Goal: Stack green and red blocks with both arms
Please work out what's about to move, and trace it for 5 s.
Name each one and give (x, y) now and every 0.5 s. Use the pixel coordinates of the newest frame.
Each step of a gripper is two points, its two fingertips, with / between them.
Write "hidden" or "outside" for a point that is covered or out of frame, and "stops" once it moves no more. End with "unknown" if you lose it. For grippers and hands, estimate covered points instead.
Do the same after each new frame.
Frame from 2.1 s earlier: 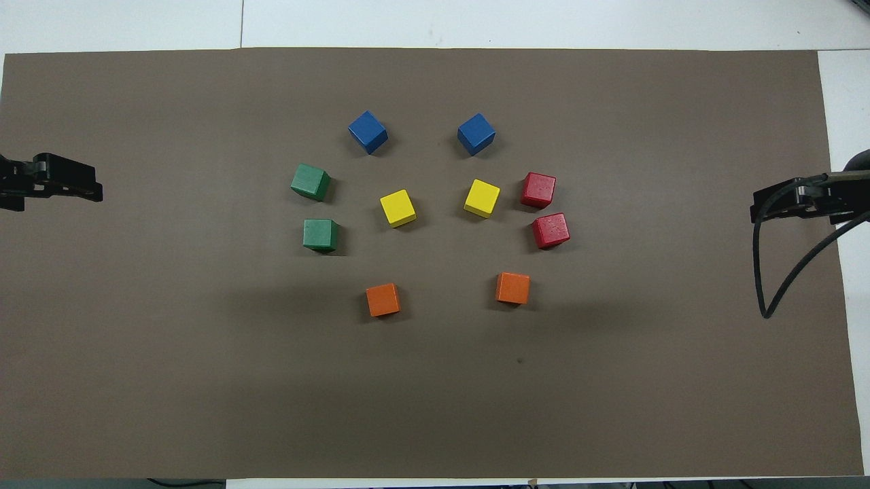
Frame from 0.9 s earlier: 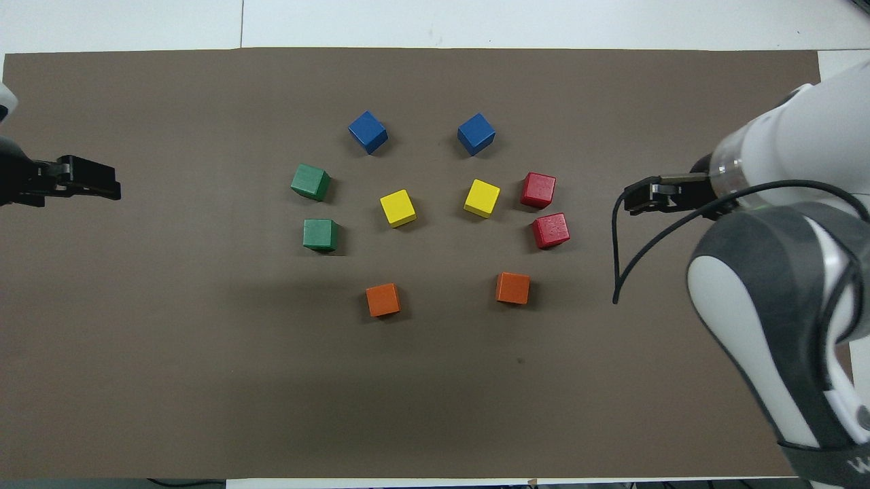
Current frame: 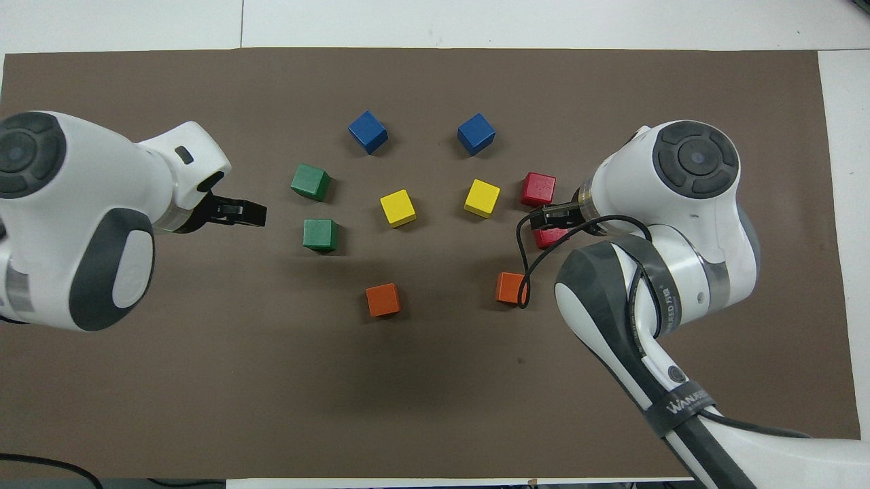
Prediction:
green block: (319, 235) (319, 235) (319, 235) (319, 235) (319, 235) (319, 235) (322, 235) (258, 208) (173, 208) (83, 229) (102, 246)
red block: (551, 231) (551, 231) (551, 231) (551, 231) (551, 231) (644, 189) (693, 185) (686, 201) stops
robot's left gripper: (271, 222)/(216, 216) (298, 233)/(247, 224) (315, 234)/(266, 225) (339, 234)/(292, 228) (347, 237)/(301, 231) (346, 237)/(305, 232) (331, 231)/(304, 228) (276, 206)/(246, 206) (168, 202)/(136, 205) (95, 229)/(65, 230) (114, 246)/(86, 246)
robot's right gripper: (598, 215)/(544, 221) (588, 212)/(537, 218) (578, 214)/(530, 219) (572, 221)/(531, 226) (568, 225)/(541, 228) (679, 177)/(648, 180) (711, 181)/(682, 184) (700, 196)/(672, 198) (700, 201)/(673, 204) stops

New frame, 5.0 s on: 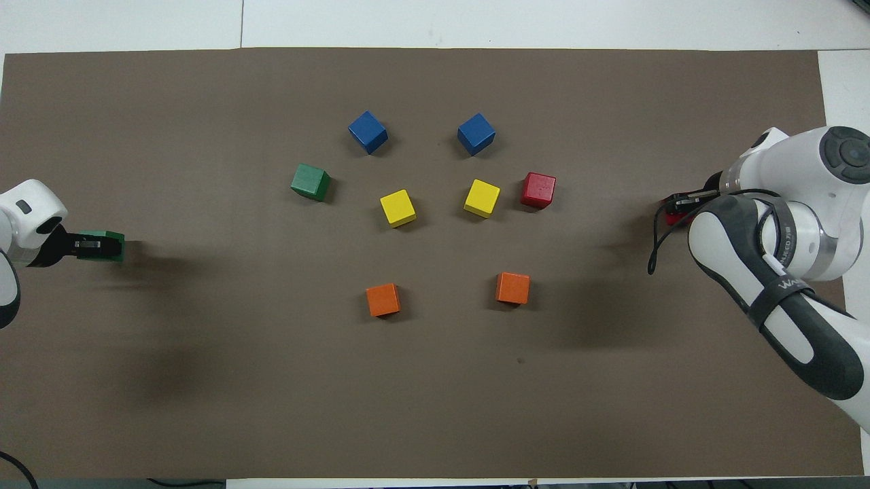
robot's left gripper: (114, 246)/(86, 246) (119, 245)/(92, 245) (119, 244)/(92, 245) (124, 241)/(78, 241) (123, 193)/(70, 193) (236, 160)/(183, 156) (305, 169)/(258, 159) (321, 173)/(276, 162) (330, 178)/(286, 167) (334, 182)/(289, 173) (329, 184)/(294, 176)
robot's right gripper: (698, 205)/(671, 207) (698, 205)/(671, 208) (706, 202)/(666, 207) (716, 200)/(668, 205) (735, 169)/(677, 176) (639, 161)/(580, 159) (591, 152)/(538, 143) (586, 149)/(534, 137) (575, 164)/(527, 153) (574, 178)/(526, 167) (563, 190)/(517, 178)

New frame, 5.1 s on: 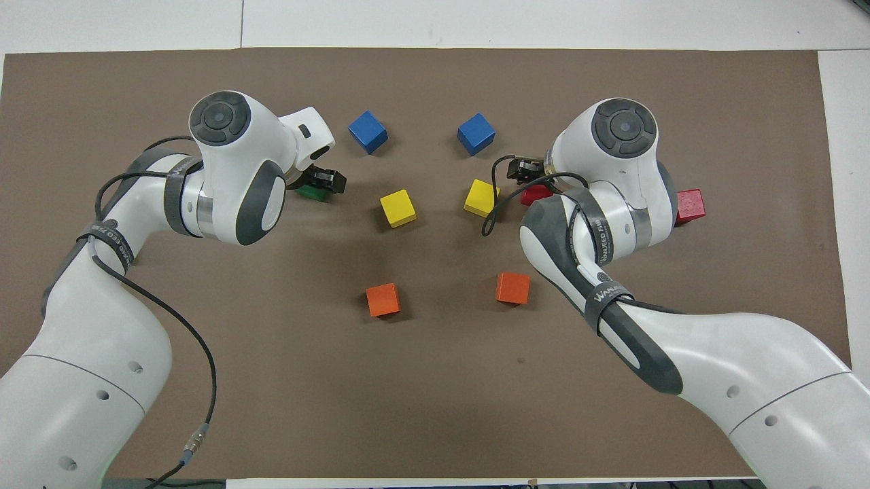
green block: (310, 182) (296, 178) (156, 173) (107, 203) (76, 231) (78, 234) (84, 236) stops
red block: (538, 190) (538, 190) (538, 190) (551, 190) (600, 189) (679, 195) (711, 199) (706, 197) (701, 196) stops
robot's left gripper: (327, 184)/(296, 177) (311, 176)/(285, 171) (178, 168)/(146, 169) (91, 209)/(59, 212) (93, 230)/(63, 232) (94, 234)/(65, 235) (99, 234)/(71, 236) (108, 234)/(65, 236) (102, 229)/(52, 230) (85, 194)/(29, 195) (100, 173)/(40, 178)
robot's right gripper: (560, 190)/(514, 179) (559, 191)/(513, 179) (559, 195)/(514, 183) (553, 194)/(527, 188) (635, 190)/(605, 187) (732, 200)/(700, 204) (724, 201)/(694, 204) (721, 198)/(691, 201) (714, 198)/(685, 201) stops

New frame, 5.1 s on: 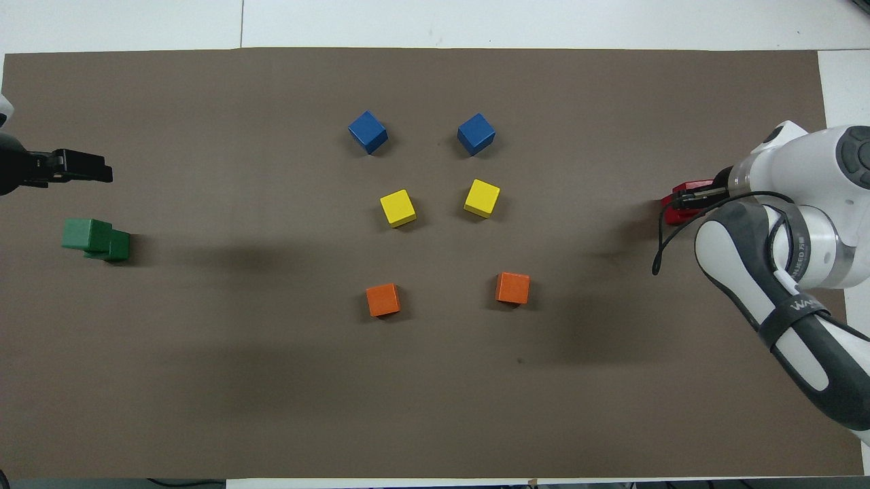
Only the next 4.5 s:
robot's left gripper: (103, 173)/(42, 179) (106, 182)/(43, 190) (83, 203)/(14, 211) (75, 218)/outside (70, 220)/outside stops
robot's right gripper: (708, 198)/(679, 201) (708, 198)/(679, 201) (708, 199)/(679, 202) (708, 199)/(679, 202) (708, 199)/(679, 202) (709, 200)/(678, 203) (719, 204)/(669, 209) (730, 197)/(678, 203) (763, 198)/(704, 203) (800, 225)/(733, 232)

